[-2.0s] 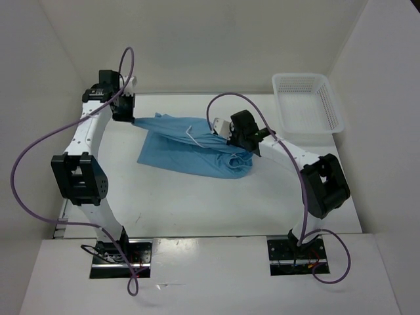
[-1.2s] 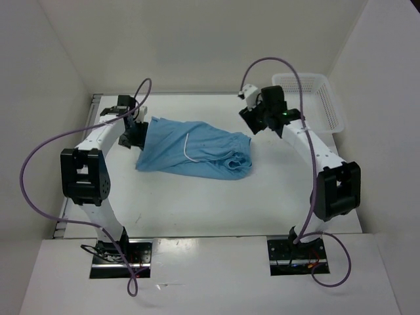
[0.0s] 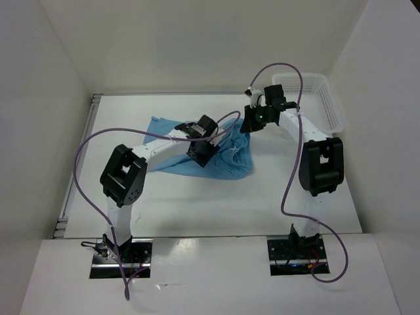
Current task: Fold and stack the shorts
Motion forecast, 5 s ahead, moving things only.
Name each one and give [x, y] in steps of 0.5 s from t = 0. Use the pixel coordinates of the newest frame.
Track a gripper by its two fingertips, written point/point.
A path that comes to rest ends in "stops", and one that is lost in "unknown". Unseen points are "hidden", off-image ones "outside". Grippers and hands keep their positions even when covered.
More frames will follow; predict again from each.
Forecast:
robot's left gripper: [196, 159]/[204, 165] [197, 171]/[205, 178] stops
robot's right gripper: [241, 131]/[241, 131] [240, 123]/[241, 123] [244, 116]/[251, 114] [237, 121]/[237, 121] [237, 147]/[237, 147] [241, 149]/[241, 149] [238, 100]/[253, 96] [230, 108]/[246, 106] [232, 123]/[243, 122] [231, 117]/[241, 117] [237, 117]/[237, 117]

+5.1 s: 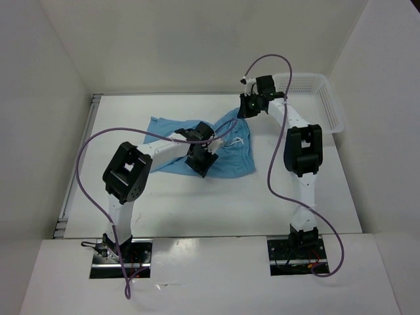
blue shorts: [201, 146] [205, 152] [206, 152] [206, 152] [204, 149] [203, 146] [202, 150] [199, 157] stops
robot's left gripper: [196, 170]/[204, 176] [162, 158]/[172, 162] [149, 163]/[157, 166] [151, 166]/[151, 166] [147, 148]/[147, 148] [134, 114]/[134, 114] [138, 145]/[138, 145] [139, 148]/[139, 148] [139, 150]/[139, 150] [139, 159]/[143, 160] [151, 143]/[156, 145]
robot's right gripper: [238, 116]/[238, 116] [232, 131]/[232, 131] [234, 135]/[234, 135] [234, 134]/[234, 134] [235, 133]/[235, 133] [244, 118]/[244, 118] [234, 154]/[234, 154] [243, 174]/[243, 174] [245, 177]/[244, 173] [249, 173]/[248, 163] [226, 162]/[226, 162]

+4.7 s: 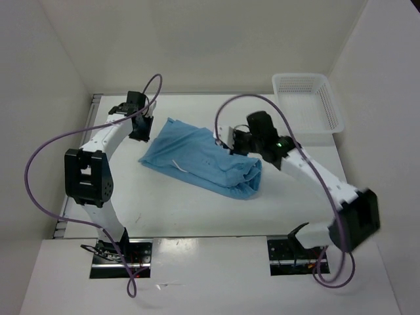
blue shorts: [199, 158] [200, 159] [199, 155] [199, 147] [199, 146] [199, 146] [199, 146] [199, 146] [203, 146] [212, 143] [216, 142]
robot's left gripper: [141, 140]/[147, 141] [153, 153]/[158, 154] [154, 156]/[159, 158] [153, 157]/[158, 158] [154, 159]/[159, 160] [153, 160]/[158, 162] [152, 161]/[158, 162] [151, 161]/[158, 162] [146, 152]/[160, 156] [154, 139]/[168, 142] [161, 127]/[173, 129]
robot's right gripper: [227, 145]/[227, 145] [232, 171]/[232, 171] [241, 178]/[241, 178] [242, 149]/[242, 149] [237, 121]/[253, 114] [247, 141]/[265, 147] [249, 149]/[261, 155] [253, 150]/[254, 150] [261, 146]/[263, 146] [272, 135]/[274, 135] [272, 132]/[274, 132]

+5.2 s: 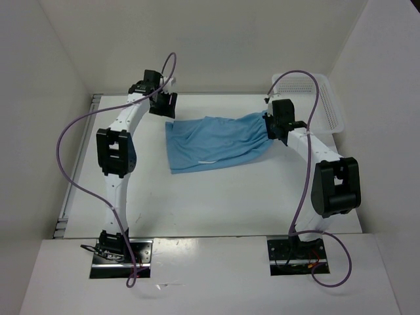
blue shorts: [216, 142] [216, 142] [215, 142] [214, 142] [216, 140] [218, 140] [209, 143] [202, 144] [198, 144] [193, 144] [193, 144]
robot's left gripper: [163, 115]/[174, 117] [172, 122]/[180, 124] [177, 122]/[177, 122] [170, 119]/[170, 119] [164, 123]/[173, 125] [163, 135]/[172, 136] [176, 130]/[176, 130] [179, 126]/[179, 126] [179, 125]/[180, 125] [156, 116]/[170, 117] [163, 129]/[176, 132]
robot's right gripper: [272, 132]/[274, 132] [271, 134]/[273, 133] [271, 135]/[273, 135] [272, 137]/[274, 137] [273, 132]/[275, 131] [266, 121]/[269, 120] [232, 118]/[234, 116] [205, 128]/[207, 126] [186, 134]/[189, 131] [169, 140]/[178, 128] [215, 153]/[225, 141]

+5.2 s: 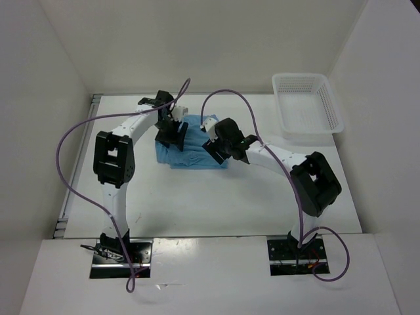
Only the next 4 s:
blue shorts: [193, 144] [190, 146] [188, 151] [189, 155] stops
robot's left gripper: [169, 147]/[182, 150] [168, 155]/[177, 156] [166, 164]/[175, 166] [164, 163]/[180, 165] [138, 125]/[156, 127] [99, 141]/[120, 138] [97, 138]/[118, 135] [98, 140]/[119, 137] [99, 142]/[120, 139]
robot's right gripper: [216, 156]/[227, 144] [217, 168]/[225, 160] [222, 170]/[222, 170] [219, 184]/[229, 168] [240, 128]/[258, 115] [279, 118]/[303, 109] [292, 143]/[318, 139] [297, 147]/[322, 147] [302, 149]/[327, 151]

